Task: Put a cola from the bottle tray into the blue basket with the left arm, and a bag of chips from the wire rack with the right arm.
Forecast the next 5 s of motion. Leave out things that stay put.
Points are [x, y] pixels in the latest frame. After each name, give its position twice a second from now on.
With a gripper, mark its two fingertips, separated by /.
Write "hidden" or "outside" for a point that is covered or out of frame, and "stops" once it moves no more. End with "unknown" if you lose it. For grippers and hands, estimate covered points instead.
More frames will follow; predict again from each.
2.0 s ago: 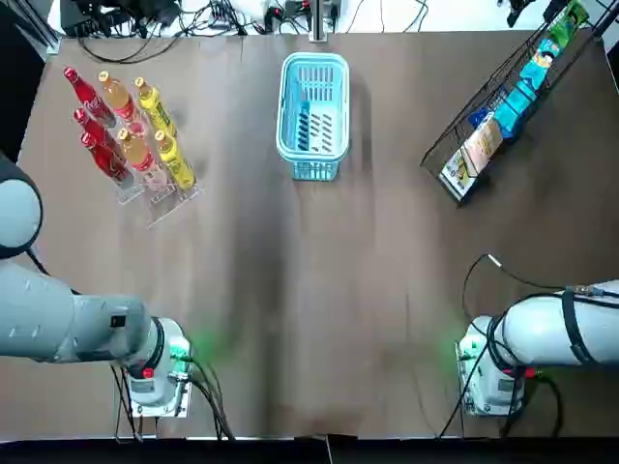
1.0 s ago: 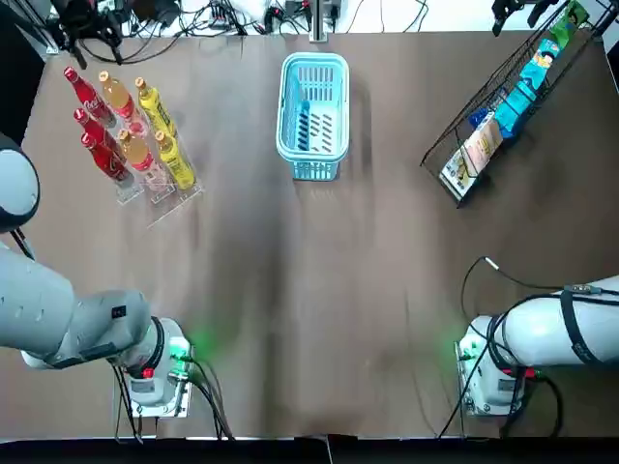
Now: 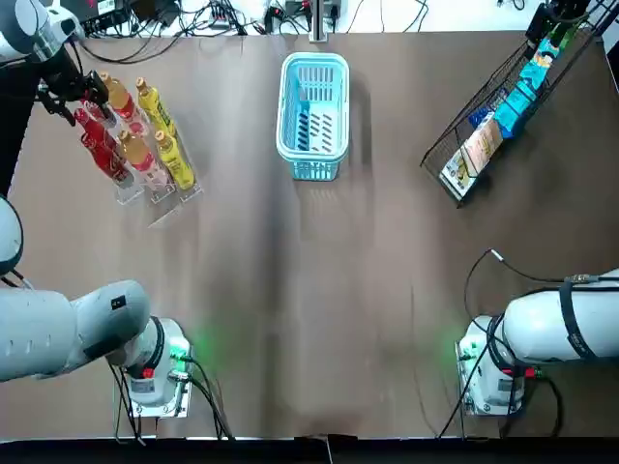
red cola bottle: [102, 138] [102, 138] [102, 138] [102, 138] [101, 137] [84, 118] [94, 88] [156, 87] [226, 90] [265, 101] [279, 97]
teal bag of chips: [540, 64] [540, 65] [540, 66] [540, 67] [540, 67] [542, 65] [548, 55] [539, 46] [529, 38] [496, 40] [453, 47]
left gripper: [73, 125]/[106, 116] [77, 126]/[104, 117] [80, 127]/[101, 119] [83, 127]/[97, 121] [83, 128]/[97, 123] [62, 104]/[78, 99] [69, 64]/[85, 59] [134, 64]/[150, 58] [208, 69]/[223, 64] [252, 83]/[267, 79] [265, 81]/[280, 77]
right gripper: [527, 58]/[555, 45] [528, 66]/[552, 55] [529, 74]/[548, 64] [532, 76]/[544, 69] [536, 75]/[544, 70] [539, 73]/[546, 68] [544, 63]/[552, 58] [536, 53]/[544, 48] [526, 43]/[534, 38] [491, 44]/[500, 39] [447, 49]/[456, 44]

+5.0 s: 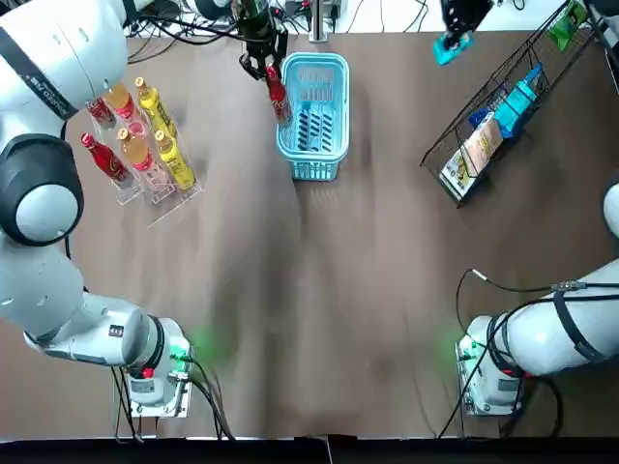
red cola bottle: [279, 97] [285, 113] [288, 125] [291, 137] [293, 142] [296, 147] stops
teal bag of chips: [453, 47] [409, 60] [382, 72] [356, 84] [345, 87] [337, 89] [326, 97] [316, 111] [311, 122] stops
left gripper: [265, 81]/[280, 77] [274, 98]/[289, 95] [278, 112]/[292, 108] [282, 126]/[294, 122] [276, 116]/[293, 104] [268, 100]/[290, 79] [218, 74]/[248, 58] [170, 57]/[204, 51] [145, 50]/[180, 48] [131, 45]/[167, 43] [118, 40]/[155, 37]
right gripper: [447, 49]/[456, 44] [402, 62]/[411, 58] [376, 74]/[385, 70] [351, 86]/[360, 83] [340, 89]/[349, 87] [332, 91]/[341, 88] [321, 99]/[330, 96] [312, 101]/[326, 100] [332, 89]/[350, 91] [392, 66]/[409, 66] [452, 44]/[468, 41]

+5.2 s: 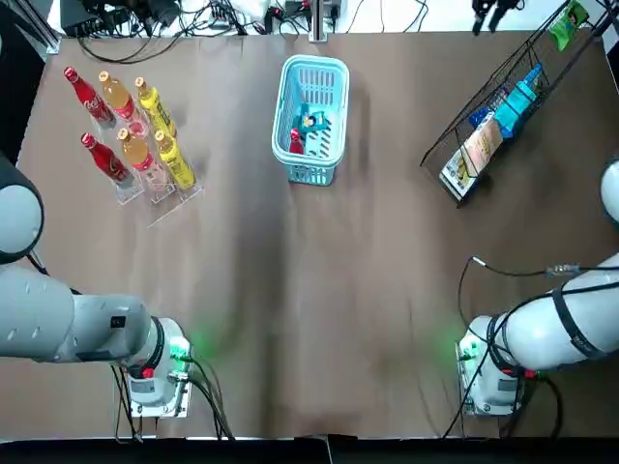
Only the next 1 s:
right gripper: [476, 35]/[491, 31] [497, 44]/[518, 41] [496, 42]/[531, 36]

